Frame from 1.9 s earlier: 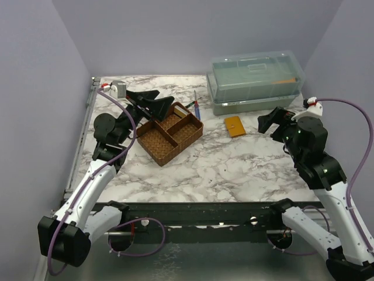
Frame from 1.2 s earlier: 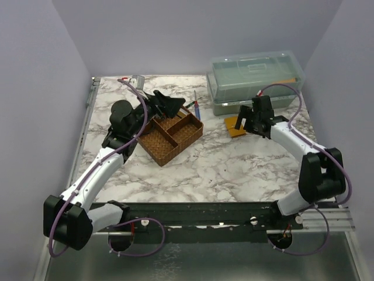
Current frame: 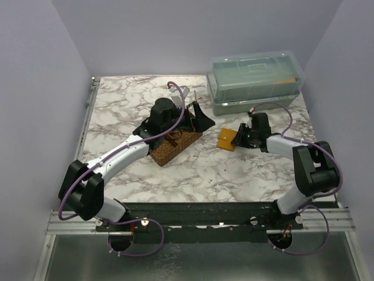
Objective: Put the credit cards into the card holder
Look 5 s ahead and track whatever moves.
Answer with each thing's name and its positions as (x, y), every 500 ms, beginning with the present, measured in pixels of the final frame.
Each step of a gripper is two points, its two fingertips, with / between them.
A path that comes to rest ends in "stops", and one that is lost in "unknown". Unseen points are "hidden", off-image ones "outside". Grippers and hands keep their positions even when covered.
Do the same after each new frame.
orange card holder: (227, 139) (225, 146) (223, 150) (224, 149) (224, 149) (224, 149) (222, 148) (222, 148) (222, 149) (225, 147) (230, 142)
robot's left gripper: (201, 121)/(215, 123) (213, 144)/(223, 142) (216, 155)/(222, 152) (214, 156)/(218, 155) (215, 156)/(218, 155) (216, 157)/(219, 156) (207, 147)/(219, 144) (208, 137)/(214, 133) (218, 140)/(218, 140) (224, 145)/(224, 145) (213, 126)/(221, 125)
robot's right gripper: (232, 143)/(235, 143) (229, 153)/(233, 155) (227, 144)/(235, 148) (227, 146)/(232, 149) (227, 147)/(233, 150) (230, 149)/(230, 149) (229, 147)/(229, 147) (227, 144)/(227, 144) (227, 142)/(230, 141) (226, 148)/(226, 148) (233, 137)/(233, 137)

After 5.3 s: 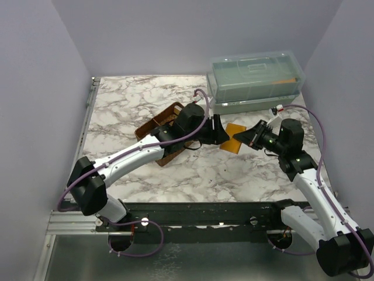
orange card holder: (233, 138) (236, 138) (236, 138) (236, 138) (234, 141) (231, 145) (229, 149) (226, 155) (223, 152) hidden hidden
robot's left gripper: (219, 136)/(228, 137) (222, 138)/(231, 139) (223, 136)/(233, 138) (229, 136)/(231, 136) (202, 126)/(204, 126) (211, 130)/(227, 135) (214, 133)/(224, 136) (218, 140)/(222, 143) (219, 139)/(219, 139) (214, 138)/(214, 138) (210, 138)/(210, 138)
robot's right gripper: (235, 136)/(235, 136) (236, 135)/(236, 135) (236, 135)/(236, 135) (237, 136)/(237, 136) (236, 138)/(236, 138) (235, 140)/(235, 140) (230, 148)/(230, 148) (227, 152)/(227, 152) (225, 145)/(237, 147) (211, 163)/(226, 160) (211, 160)/(225, 156)

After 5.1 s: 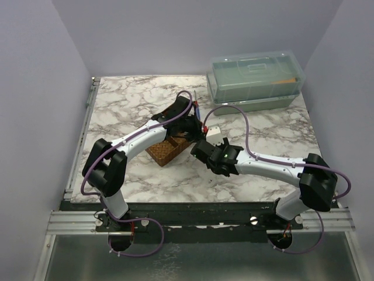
orange card holder: hidden (214, 149) (223, 150) (218, 144) (217, 144) (215, 144) (214, 144) (217, 149) stops
robot's left gripper: (209, 140)/(209, 140) (210, 142)/(210, 142) (198, 145)/(214, 140) (211, 141)/(217, 137) (216, 138)/(216, 138) (213, 138)/(213, 138) (213, 138)/(213, 138) (216, 146)/(217, 146) stops
robot's right gripper: (213, 158)/(225, 154) (218, 158)/(218, 158) (223, 160)/(223, 160) (217, 150)/(217, 150) (218, 150)/(219, 148) (226, 145)/(226, 143) (227, 141)/(228, 140) (225, 142)/(225, 143) (226, 146)/(233, 148) (229, 147)/(236, 151) (229, 147)/(234, 152)

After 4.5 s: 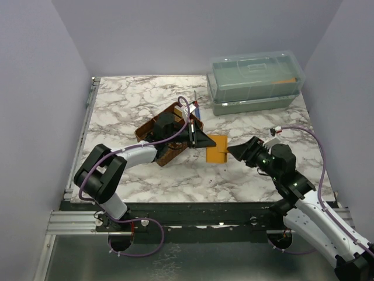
orange card holder: (217, 149) (217, 149) (218, 149) (220, 149) (224, 153) (228, 166) (232, 165) (225, 168) (223, 171) stops
robot's left gripper: (216, 144)/(216, 144) (216, 144)/(216, 144) (218, 143)/(218, 143) (218, 143)/(218, 143) (219, 143)/(219, 143) (224, 161)/(228, 158) (207, 162)/(219, 159) (197, 150)/(208, 148) (198, 149)/(202, 148) (215, 159)/(215, 159) (214, 164)/(214, 164)
robot's right gripper: (229, 147)/(236, 151) (230, 147)/(234, 152) (228, 145)/(226, 150) (233, 147)/(231, 148) (234, 145)/(234, 145) (237, 160)/(237, 160) (229, 154)/(229, 154) (205, 159)/(208, 160) (197, 166)/(204, 168) (199, 168)/(206, 169) (204, 166)/(214, 168)

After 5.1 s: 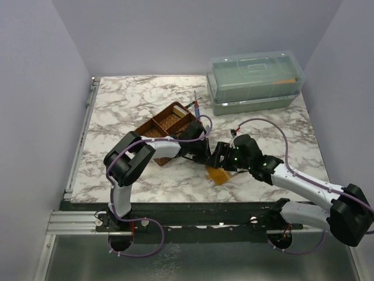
robot's left gripper: (214, 164)/(214, 164) (214, 164)/(214, 164) (214, 164)/(214, 164) (214, 164)/(214, 164) (214, 164)/(214, 164) (212, 164)/(212, 164) (211, 164)/(211, 164) (211, 164)/(211, 164) (211, 164)/(211, 164) (210, 163)/(210, 163) (212, 154)/(212, 154)
robot's right gripper: (205, 163)/(217, 165) (224, 157)/(236, 161) (225, 161)/(238, 165) (219, 162)/(231, 165) (212, 167)/(220, 171) (210, 168)/(216, 171) (221, 157)/(233, 162) (220, 161)/(232, 165) (213, 166)/(222, 170) (210, 171)/(216, 175) (211, 177)/(213, 179)

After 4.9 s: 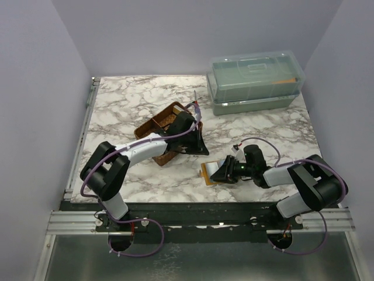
robot's left gripper: (209, 154)/(209, 154) (210, 167)/(210, 167) (210, 167)/(210, 167) (209, 167)/(209, 167) (211, 156)/(211, 156) (206, 145)/(208, 144) (183, 121)/(195, 118) (168, 109)/(180, 98) (172, 113)/(177, 107) (173, 113)/(177, 108) (176, 111)/(179, 107)
robot's right gripper: (211, 177)/(213, 179) (215, 169)/(217, 170) (218, 174)/(219, 175) (212, 178)/(213, 179) (215, 166)/(218, 167) (205, 176)/(208, 177) (206, 164)/(210, 165) (210, 164)/(215, 166) stops

